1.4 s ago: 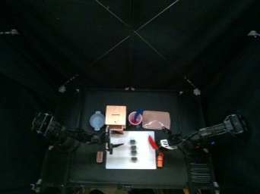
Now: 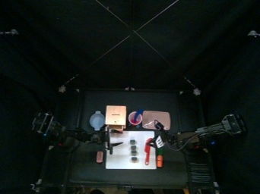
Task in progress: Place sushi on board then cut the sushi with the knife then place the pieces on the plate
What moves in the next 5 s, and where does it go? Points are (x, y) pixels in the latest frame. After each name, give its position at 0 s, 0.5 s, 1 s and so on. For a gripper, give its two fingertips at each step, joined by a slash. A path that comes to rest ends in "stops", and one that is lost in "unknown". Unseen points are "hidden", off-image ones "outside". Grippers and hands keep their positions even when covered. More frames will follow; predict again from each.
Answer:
robot's left gripper: (120, 133)/(120, 143) (120, 130)/(121, 140) stops
robot's right gripper: (150, 146)/(154, 143) (140, 141)/(141, 134) (138, 141)/(138, 133) (136, 139)/(136, 132) (137, 140)/(139, 134) (137, 143)/(137, 136) (136, 147)/(136, 139) (135, 146)/(135, 137) (135, 145)/(136, 137) (135, 145)/(136, 137) (136, 143)/(136, 138)

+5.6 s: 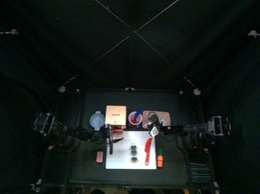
dark green sushi piece: (149, 128) (151, 119) stops
dark green sushi piece: (133, 147) (133, 147) (133, 147) (133, 147) (133, 147) (133, 147) (133, 147) (137, 144) (144, 138) (150, 132) (157, 122)
robot's right gripper: (149, 130)/(152, 127) (151, 120)/(155, 118) (148, 121)/(156, 117) (150, 120)/(157, 117) (140, 142)/(143, 134) (134, 155)/(135, 145) (135, 150)/(136, 141) (136, 150)/(137, 142) (136, 148)/(137, 142) (149, 134)/(151, 130) (157, 125)/(161, 122)

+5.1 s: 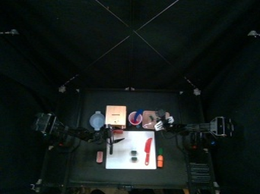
dark green sushi piece: (134, 153) (134, 153) (134, 153) (134, 153) (134, 153) (134, 153) (134, 152) (144, 140) (150, 129) (149, 122) (148, 120)
robot's right gripper: (159, 123)/(163, 120) (159, 119)/(163, 116) (157, 119)/(164, 115) (154, 123)/(160, 119) (141, 150)/(143, 142) (135, 157)/(136, 148) (136, 155)/(137, 149) (142, 144)/(144, 140) (153, 128)/(156, 125) (150, 123)/(153, 120) (148, 124)/(153, 120)

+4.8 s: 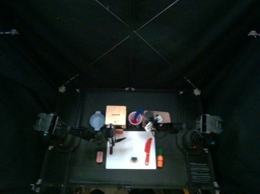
dark green sushi piece: (134, 159) (134, 159) (134, 159) (134, 159) (134, 159) (134, 159) (139, 152) (154, 132) (163, 118) (164, 116) (164, 116)
robot's right gripper: (149, 123)/(153, 120) (147, 124)/(152, 120) (145, 135)/(149, 129) (138, 161)/(138, 153) (136, 163)/(136, 155) (136, 163)/(137, 154) (139, 154)/(140, 149) (158, 126)/(162, 123) (164, 117)/(168, 115) (163, 118)/(170, 115) (160, 116)/(167, 113)

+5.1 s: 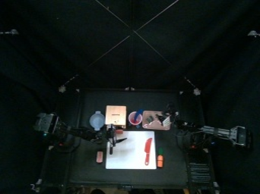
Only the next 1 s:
robot's right gripper: (159, 117)/(165, 113) (151, 137)/(153, 129) (146, 137)/(147, 128)

